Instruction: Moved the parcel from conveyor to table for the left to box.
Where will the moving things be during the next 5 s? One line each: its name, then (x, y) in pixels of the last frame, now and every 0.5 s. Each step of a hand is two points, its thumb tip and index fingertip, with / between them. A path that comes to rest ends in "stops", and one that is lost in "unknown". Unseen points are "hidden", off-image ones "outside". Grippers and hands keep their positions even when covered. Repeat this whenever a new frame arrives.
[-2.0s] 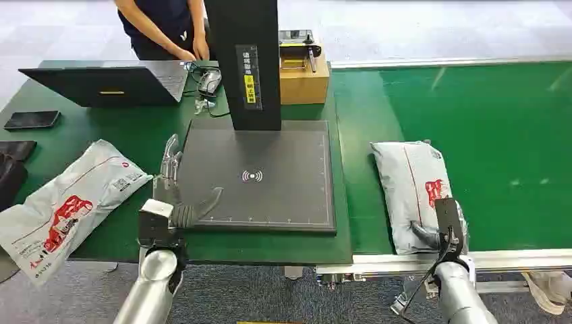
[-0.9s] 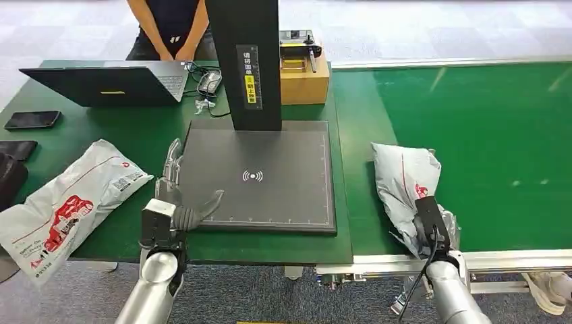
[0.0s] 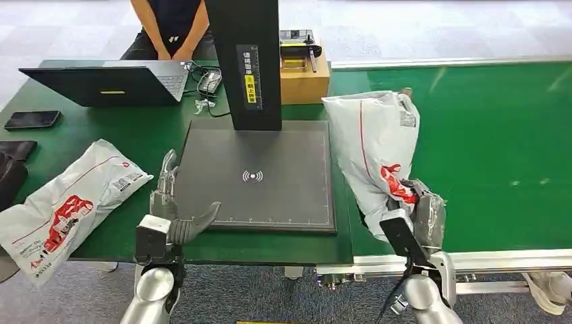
white plastic parcel with red print: (375, 157) (315, 139) (290, 141) (278, 144) (238, 165) (229, 172) (240, 172) (250, 171) (254, 172) stops
left robot hand: (218, 203)/(173, 150) (215, 194)/(170, 140) (218, 187)/(171, 133) (220, 183)/(173, 130) (227, 181)/(184, 124) (230, 181)/(189, 123) (231, 183)/(189, 126) (231, 184)/(189, 129) (229, 183)/(187, 128) (229, 182)/(190, 124) (242, 191)/(233, 129)
right robot hand: (392, 200)/(404, 183) (341, 174)/(345, 152) (316, 169)/(323, 148) (306, 169)/(311, 149) (276, 186)/(275, 163) (267, 191)/(268, 159) (271, 188)/(281, 142) (275, 184)/(294, 126) (280, 185)/(311, 124) (289, 200)/(323, 138) (299, 218)/(334, 156)
human hand on the left: (171, 56)/(169, 64) (176, 58)/(174, 64) (182, 59)/(181, 65) (187, 59)/(185, 65) (189, 59)/(187, 65) (188, 59)/(185, 65) (184, 59)/(182, 65) (180, 58)/(178, 64) (176, 53)/(173, 61) (152, 51)/(140, 56) (152, 53)/(141, 63)
human hand on the right: (174, 57)/(178, 64) (179, 58)/(183, 64) (186, 58)/(190, 64) (191, 57)/(196, 64) (193, 57)/(198, 62) (191, 56)/(196, 62) (187, 56)/(192, 62) stops

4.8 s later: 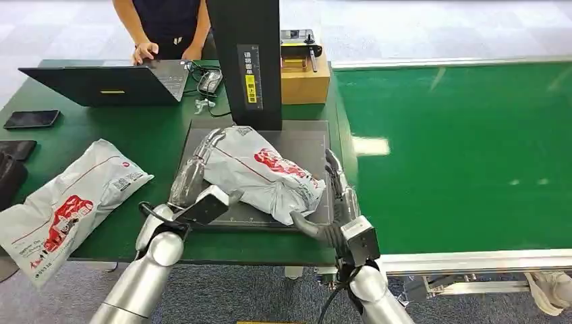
white plastic parcel with red print: (256, 173) (256, 173) (256, 173) (256, 173) (256, 173) (259, 171) (257, 166) (252, 157) (229, 133) (189, 117) (145, 103)
left robot hand: (241, 192)/(223, 130) (244, 190)/(249, 129) (253, 192)/(254, 139) (261, 192)/(263, 145) (267, 190)/(270, 149) (273, 189)/(274, 148) (267, 177)/(260, 154) (254, 160)/(246, 145) (220, 139)/(213, 121) (175, 125)/(167, 109) (129, 113)/(118, 100)
right robot hand: (292, 213)/(327, 150) (309, 226)/(345, 164) (310, 233)/(347, 171) (309, 235)/(345, 174) (308, 236)/(343, 176) (306, 237)/(341, 176) (303, 236)/(338, 176) (304, 236)/(338, 175) (305, 232)/(342, 172) (307, 233)/(345, 171) (309, 234)/(348, 173)
human hand on the left: (155, 54)/(143, 63) (147, 52)/(139, 64) (183, 58)/(180, 64) outside outside outside outside (142, 58)/(135, 66) (138, 62)/(132, 69) stops
human hand on the right: (182, 56)/(188, 63) (186, 56)/(191, 63) (188, 57)/(191, 64) outside outside outside outside (192, 56)/(200, 63) (195, 61)/(201, 66) (199, 62)/(205, 68) (205, 62)/(210, 68)

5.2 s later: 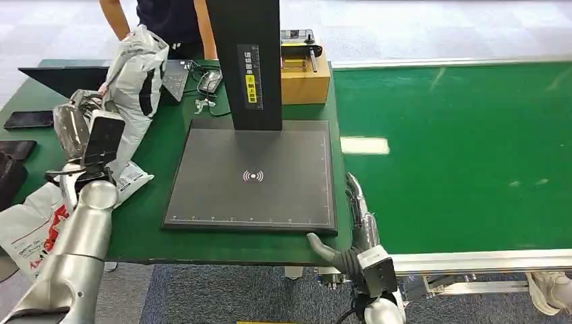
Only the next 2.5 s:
white plastic parcel with red print: (129, 97) (88, 113) (48, 129) (34, 142) (38, 152) (42, 162)
left robot hand: (112, 106)/(100, 96) (77, 113)/(61, 108) (42, 120)/(23, 121) (55, 129)/(27, 123) (100, 140)/(60, 117) (144, 151)/(93, 111)
right robot hand: (310, 235)/(349, 174) (310, 237)/(349, 178) (311, 239)/(349, 182) stops

